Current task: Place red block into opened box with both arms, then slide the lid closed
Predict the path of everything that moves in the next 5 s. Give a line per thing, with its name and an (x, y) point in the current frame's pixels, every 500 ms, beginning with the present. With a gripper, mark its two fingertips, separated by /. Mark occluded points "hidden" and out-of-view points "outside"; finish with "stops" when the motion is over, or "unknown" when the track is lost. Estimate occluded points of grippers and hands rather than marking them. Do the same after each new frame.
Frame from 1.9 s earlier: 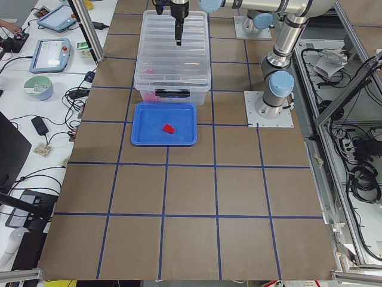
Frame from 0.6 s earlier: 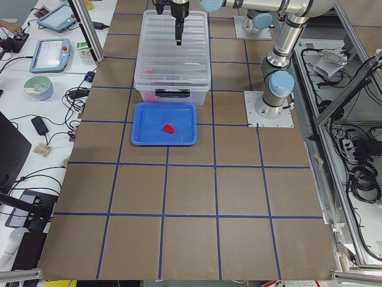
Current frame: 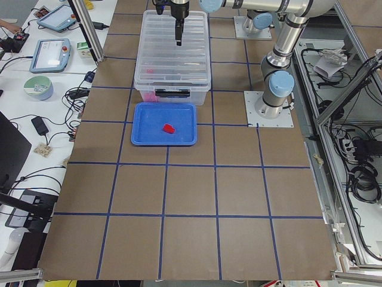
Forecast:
red block: (169, 129) (169, 129) (169, 129) (169, 129) (169, 129) (169, 129) (169, 129) (169, 129) (168, 128) (167, 127) (167, 117)
clear plastic box lid: (174, 47) (174, 41) (174, 34) (174, 29) stops
robot's left gripper: (179, 46)/(181, 34) (179, 46)/(181, 34) (179, 46)/(181, 34) (179, 46)/(181, 34) (174, 56)/(177, 44) (169, 99)/(174, 84) (164, 125)/(171, 111) (164, 129)/(171, 116) (164, 136)/(170, 124) (168, 135)/(171, 127) (163, 123)/(165, 118)
robot's right gripper: (174, 15)/(174, 7) (173, 14)/(173, 6) (172, 7)/outside (172, 2)/outside outside outside outside outside stops

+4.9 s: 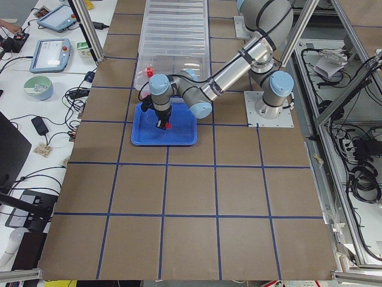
red block: (167, 126) (169, 97) (171, 70) (173, 75) (176, 79) (180, 83) hidden hidden hidden hidden hidden
robot's left gripper: (164, 129)/(167, 124) (163, 95)/(165, 89) (170, 76)/(171, 71) (172, 79)/(173, 75) (175, 84)/(176, 80) (180, 89)/(181, 85) (182, 91)/(182, 86) (175, 85)/(176, 73) (173, 68)/(175, 56) (177, 57)/(179, 45) (180, 54)/(182, 42)

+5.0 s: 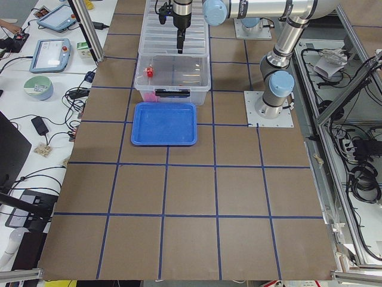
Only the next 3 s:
clear plastic box lid: (175, 25) (175, 29) (175, 36) (174, 44) stops
robot's right gripper: outside outside (178, 6)/outside (176, 11)/(176, 3) (174, 10)/(174, 3) outside outside

